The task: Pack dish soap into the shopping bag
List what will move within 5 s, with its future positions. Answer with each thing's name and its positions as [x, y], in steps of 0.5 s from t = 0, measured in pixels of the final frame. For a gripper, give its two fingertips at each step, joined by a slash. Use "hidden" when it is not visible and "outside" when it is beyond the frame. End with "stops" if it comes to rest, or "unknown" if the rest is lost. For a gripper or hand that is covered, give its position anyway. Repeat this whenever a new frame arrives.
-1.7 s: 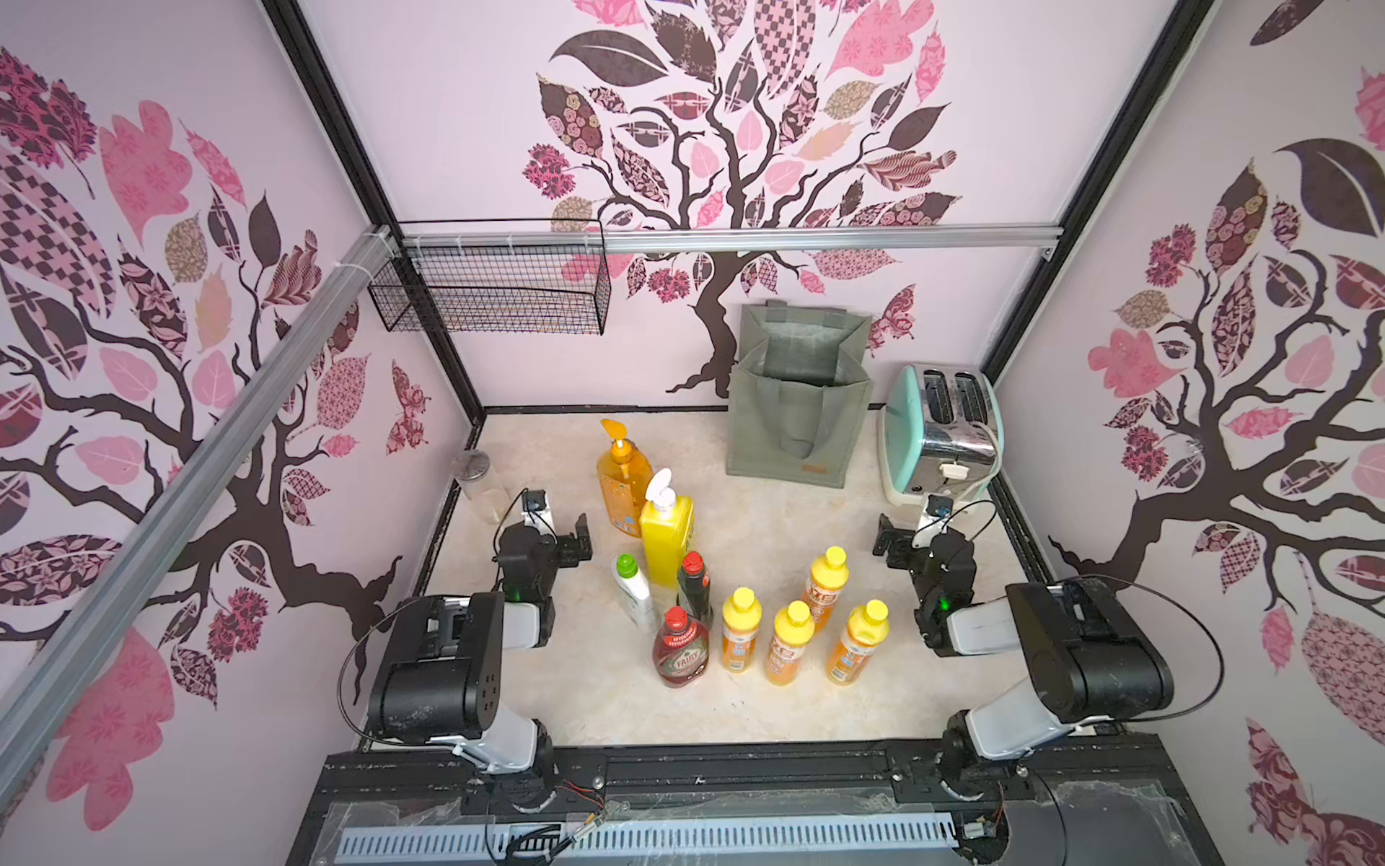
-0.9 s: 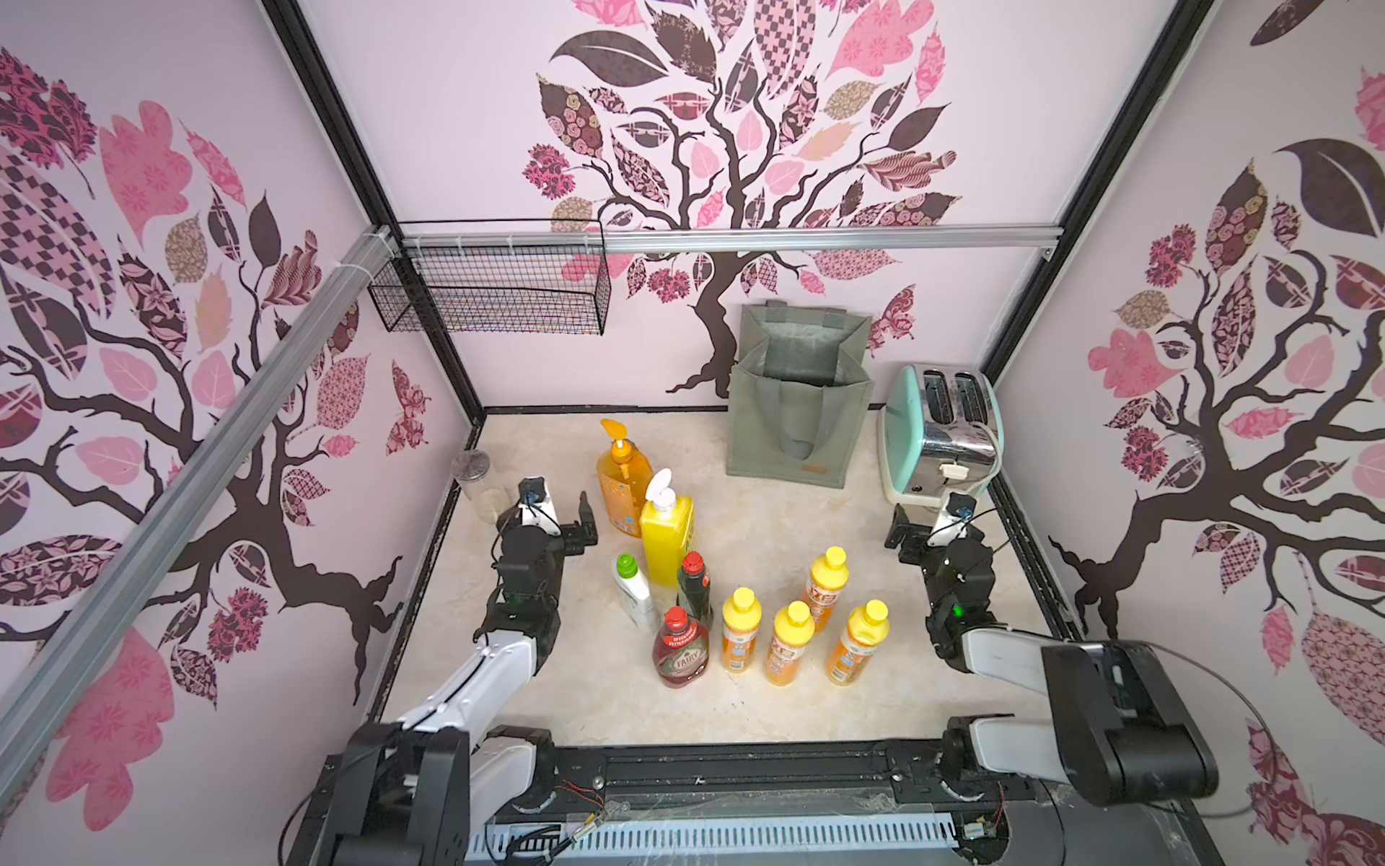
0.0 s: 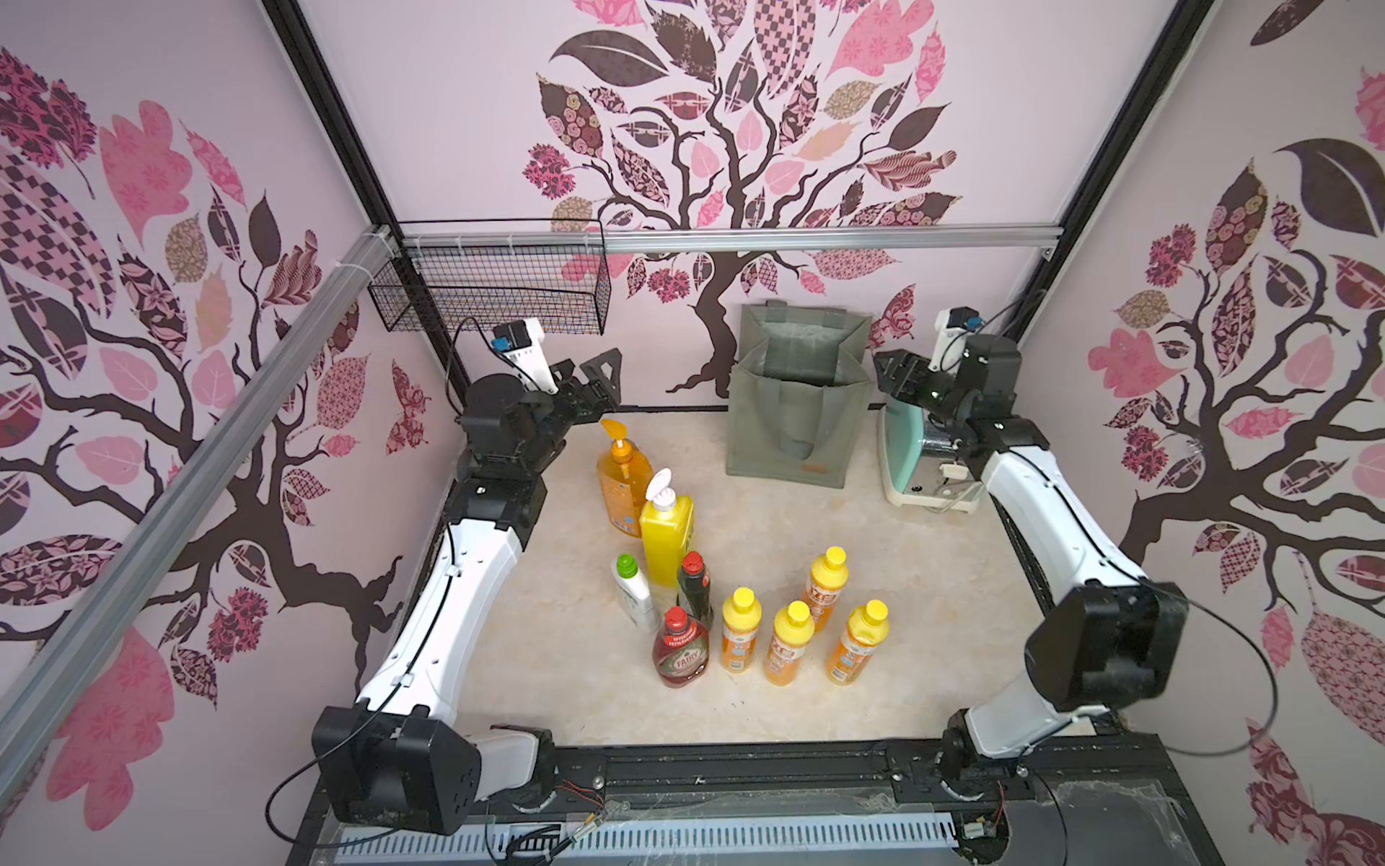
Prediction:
green fabric shopping bag: [796, 398] [798, 423] [799, 448] [801, 468] stops
robot's left gripper: [575, 362]/[620, 354] [633, 400]/[679, 402] [676, 405]/[722, 415] [705, 431]/[748, 441] [672, 418]/[720, 427] [535, 473]/[589, 462] [513, 483]/[556, 463] [527, 472]/[567, 458] [539, 470]/[578, 457] stops
robot's right gripper: [877, 353]/[907, 359] [833, 357]/[851, 358] [851, 407]/[852, 407] [857, 452]/[874, 451] [869, 431]/[891, 428] [835, 424]/[880, 412] [722, 490]/[748, 457] [677, 514]/[694, 484] [658, 506]/[675, 476] [648, 507]/[662, 483] [644, 498]/[653, 482]

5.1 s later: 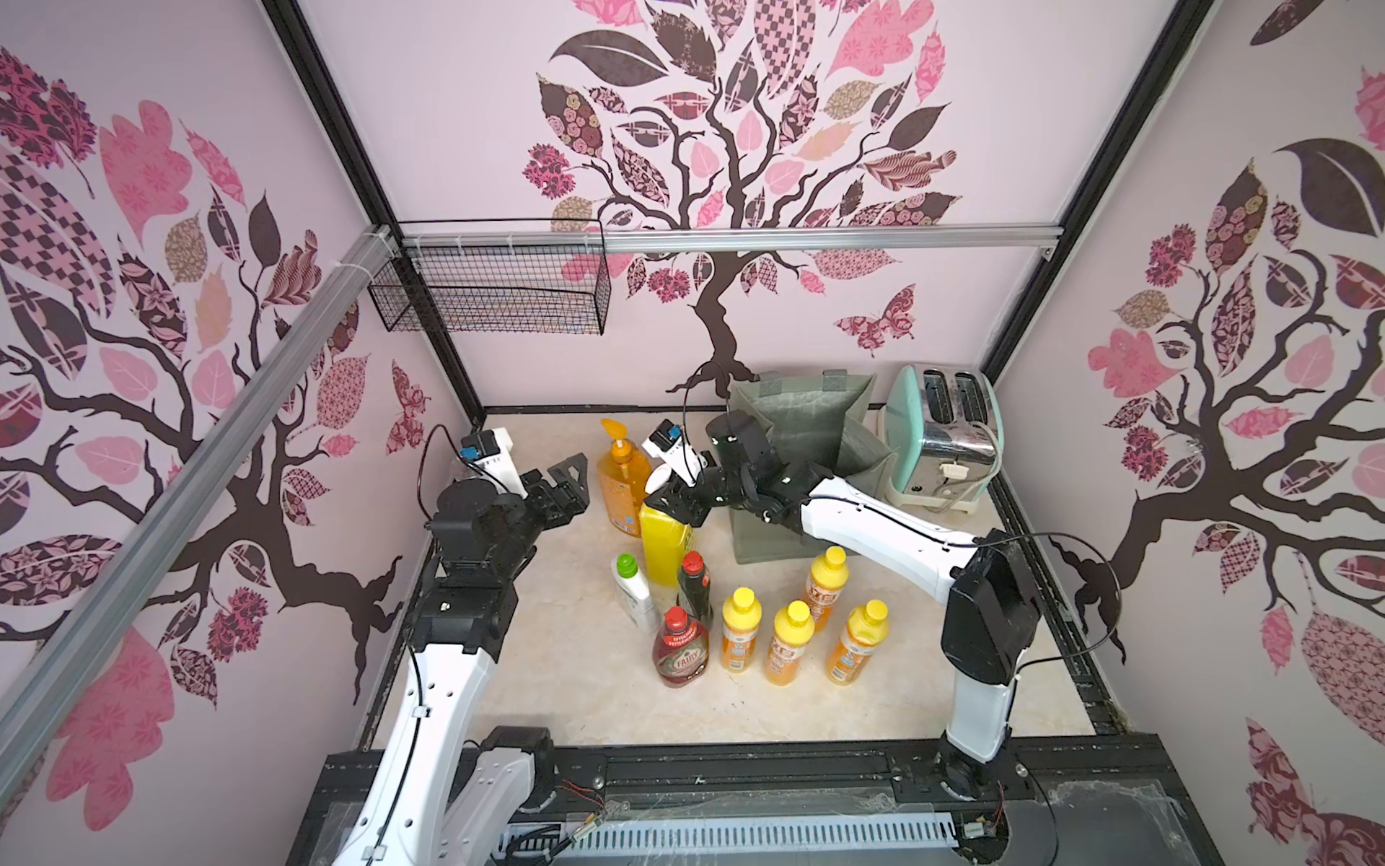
yellow dish soap bottle with white pump: [664, 535] [669, 524] [691, 466] [754, 425] [818, 395] [824, 413] [812, 448] [817, 450] stops
robot's left gripper: [542, 471]/[586, 458] [544, 471]/[587, 458] [581, 464]/[625, 458] [651, 457]/[696, 464] [726, 462]/[772, 476] [754, 468]/[791, 480] [707, 421]/[748, 424] [725, 412]/[767, 411] [756, 418]/[757, 418] [736, 412]/[777, 413] [783, 437]/[796, 439]
robot's right gripper: [644, 498]/[653, 481] [645, 477]/[657, 463] [667, 406]/[683, 391] [746, 356]/[767, 339] [805, 324]/[831, 308] [837, 318]/[861, 309] [792, 390]/[811, 382] [799, 405]/[817, 400] [812, 400]/[830, 393] stops

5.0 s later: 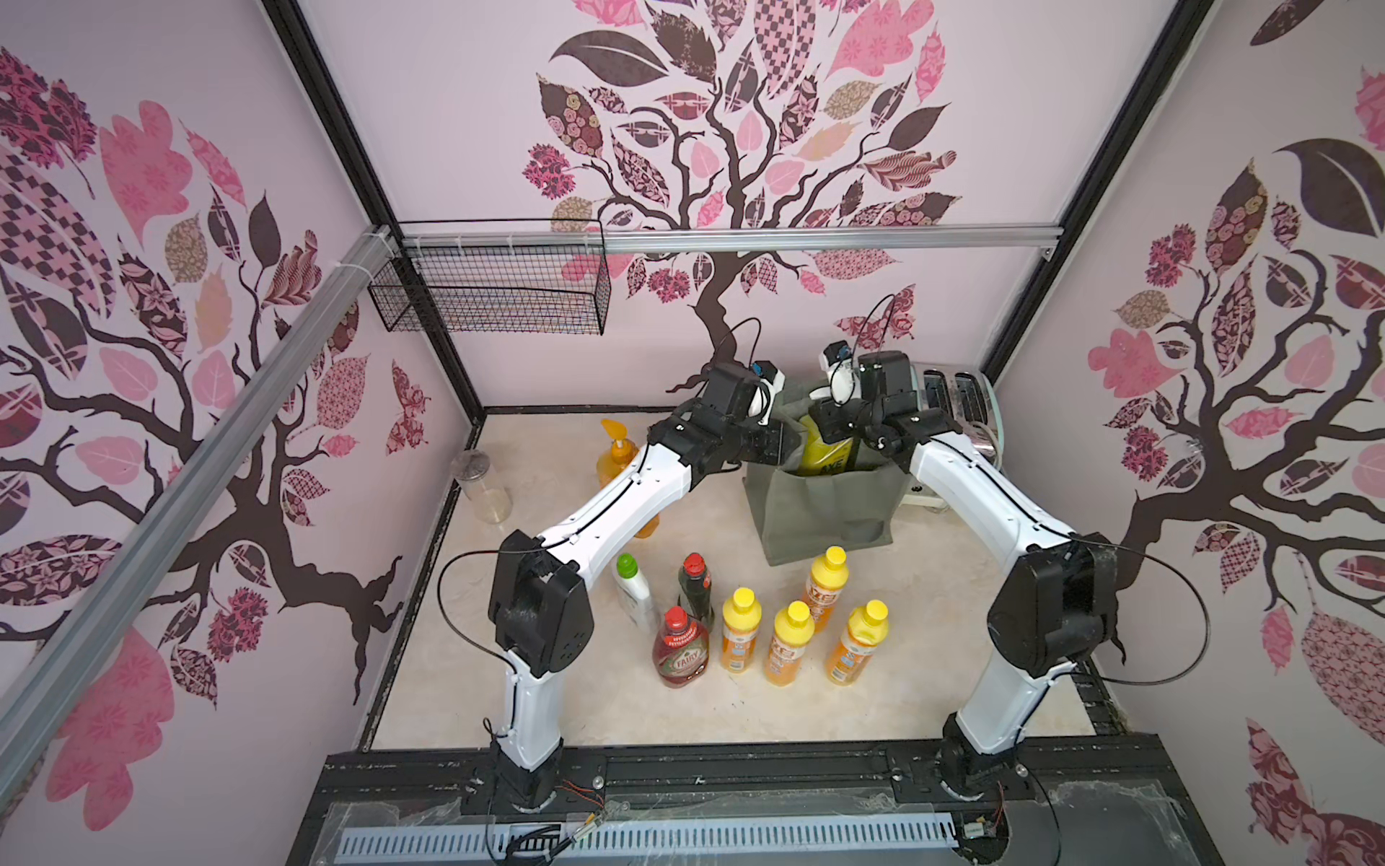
robot's left gripper: [783, 437]/[796, 439] [757, 433]/[759, 434] [743, 433]/[745, 434] [743, 443]/[757, 445] [714, 425]/[761, 432] [730, 454]/[774, 462] [714, 464]/[759, 471] [708, 452]/[752, 458] [731, 486]/[765, 492] [748, 501]/[781, 509] [740, 483]/[776, 492]
robot's right gripper: [814, 401]/[831, 395] [829, 382]/[846, 374] [826, 396]/[843, 389] [819, 385]/[857, 374] [853, 360]/[912, 349] [847, 466]/[896, 461] [855, 454]/[904, 447] [828, 383]/[859, 373] [827, 427]/[855, 420] [828, 411]/[857, 403] [828, 409]/[861, 401]

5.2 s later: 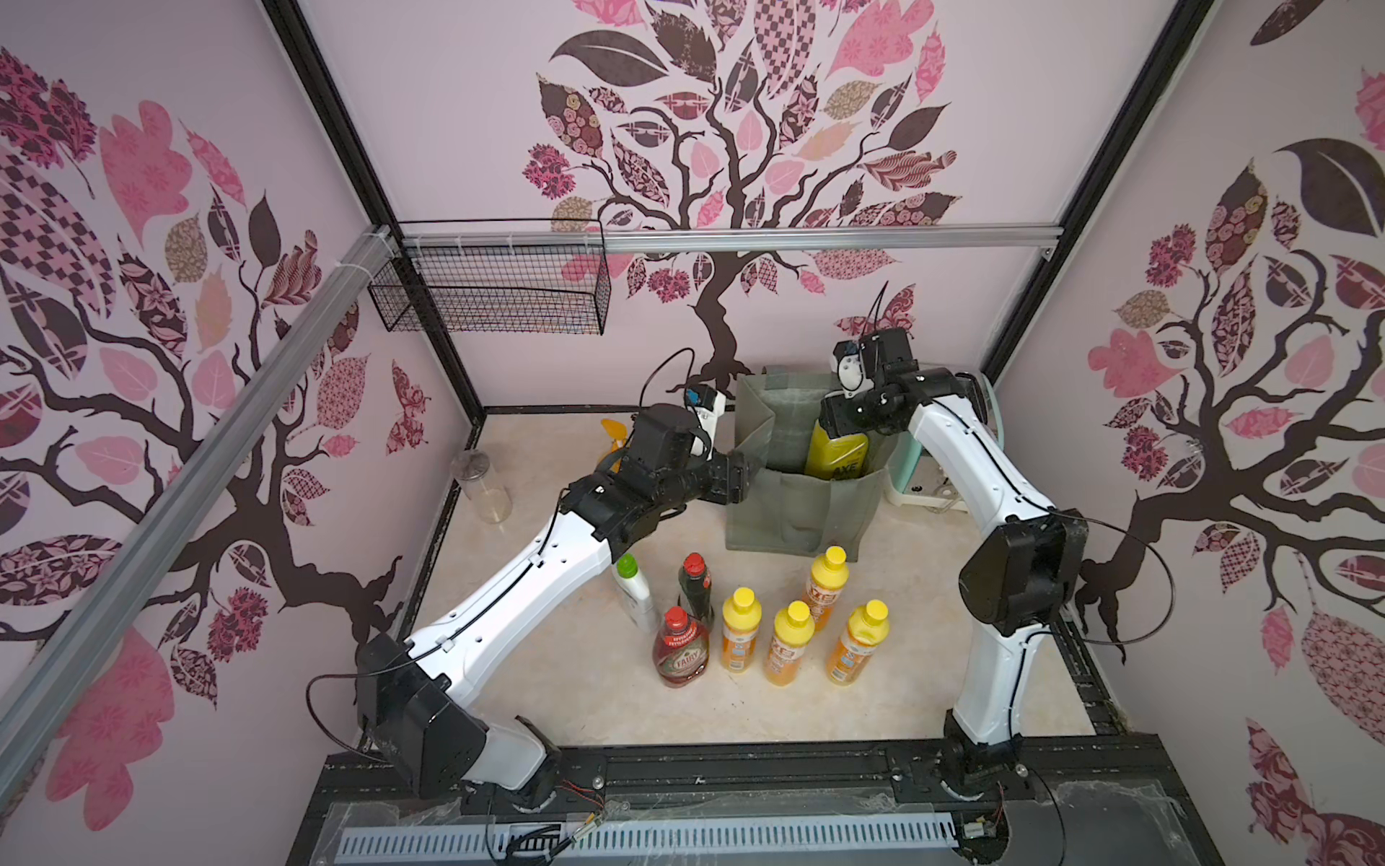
robot's left gripper: [721, 457]/[759, 464] [740, 487]/[767, 492] [765, 502]/[784, 508] [717, 403]/[763, 407] [757, 452]/[779, 455] [773, 461]/[775, 461] [747, 444]/[784, 451] [755, 420]/[798, 425] [779, 423]/[780, 423] [734, 416]/[736, 416] [706, 439]/[708, 439]
robot's right gripper: [823, 416]/[852, 408] [831, 409]/[848, 405] [842, 408]/[860, 408] [845, 398]/[863, 399] [864, 391]/[883, 391] [856, 403]/[875, 402] [870, 332]/[931, 334] [875, 416]/[931, 417] [883, 432]/[896, 432] [867, 435]/[868, 435] [840, 439]/[841, 438]

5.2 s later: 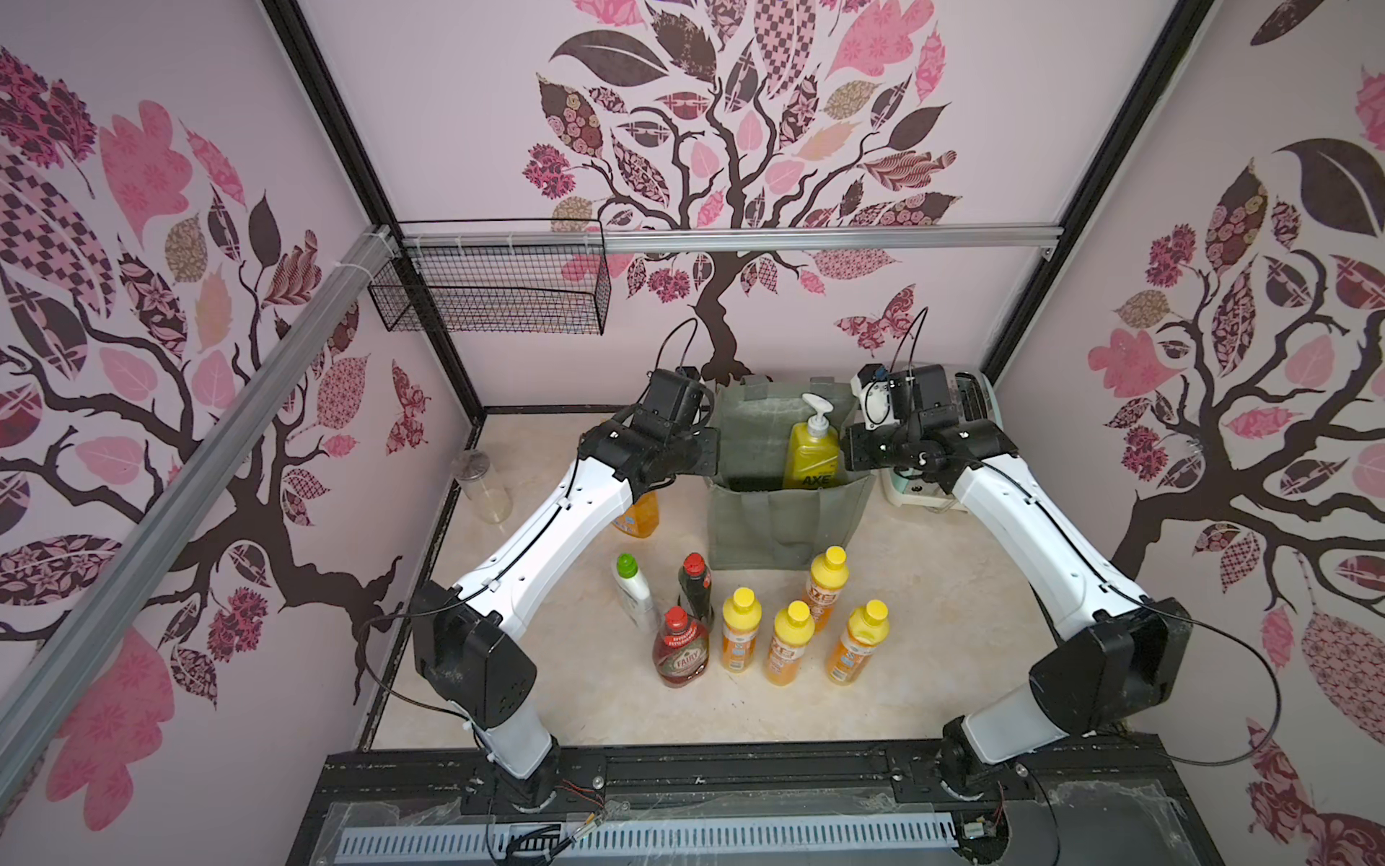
orange dish soap pump bottle: [625, 481] [625, 481] [625, 481] [625, 481] [625, 481] [625, 481] [625, 481] [629, 482] [639, 474] [652, 458] [709, 440]
robot's left gripper: [703, 447]/[705, 447] [702, 460]/[734, 463] [589, 448]/[647, 446] [578, 464]/[624, 461] [574, 435]/[614, 437] [601, 452]/[632, 456] [610, 447]/[638, 451] [620, 446]/[638, 449] [602, 456]/[624, 457] [596, 411]/[618, 411] [679, 359]/[698, 361]
robot's right gripper: [845, 439]/[846, 439] [853, 442]/[891, 435] [866, 490]/[913, 476] [878, 525]/[923, 505] [866, 541]/[906, 516] [865, 538]/[904, 512] [859, 539]/[897, 513] stops

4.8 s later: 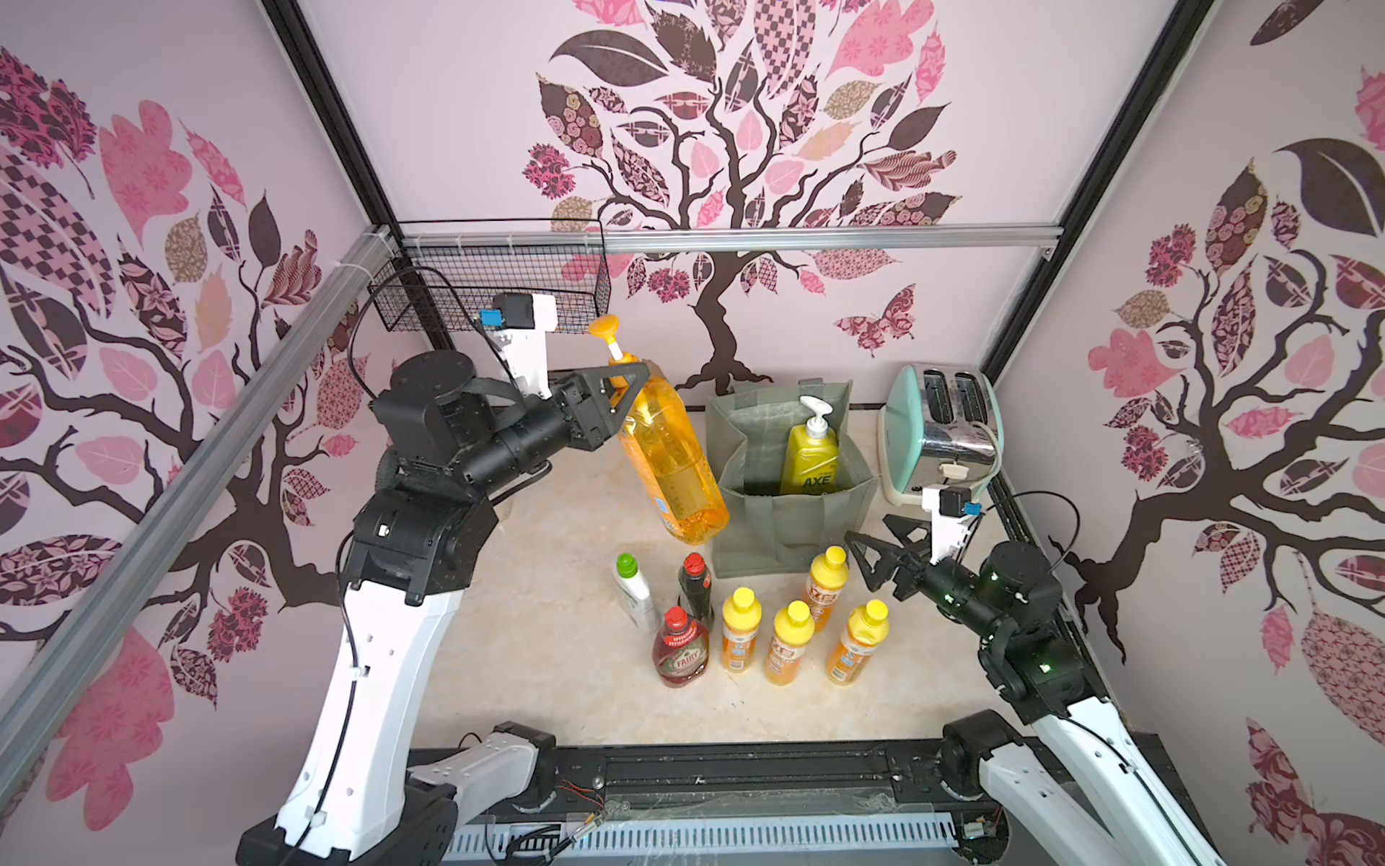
orange dish soap pump bottle: [667, 442] [794, 437] [777, 422] [768, 444] [760, 463] [755, 472] [753, 479] [751, 481] [711, 491] [714, 500] hidden
green fabric shopping bag: [788, 478] [788, 478] [788, 478] [788, 478] [786, 478] [783, 478] [782, 478] [783, 477] [768, 481] [748, 487] [743, 483]
robot's left gripper: [626, 370]/[644, 370] [773, 362]/[796, 366] [768, 361]/[793, 365] [767, 373]/[791, 377] [758, 388]/[780, 389] [753, 403]/[774, 402] [753, 421]/[774, 420] [755, 416]/[810, 417] [695, 408]/[756, 413] [713, 381]/[759, 382] [693, 366]/[743, 365]
robot's right gripper: [850, 536]/[888, 516] [851, 539]/[889, 519] [853, 541]/[891, 521] [853, 543]/[891, 521] [853, 543]/[891, 522] [853, 543]/[890, 522] [852, 544]/[890, 522] [849, 543]/[886, 522] [856, 492]/[887, 474] [837, 498]/[866, 485] [833, 499]/[864, 488]

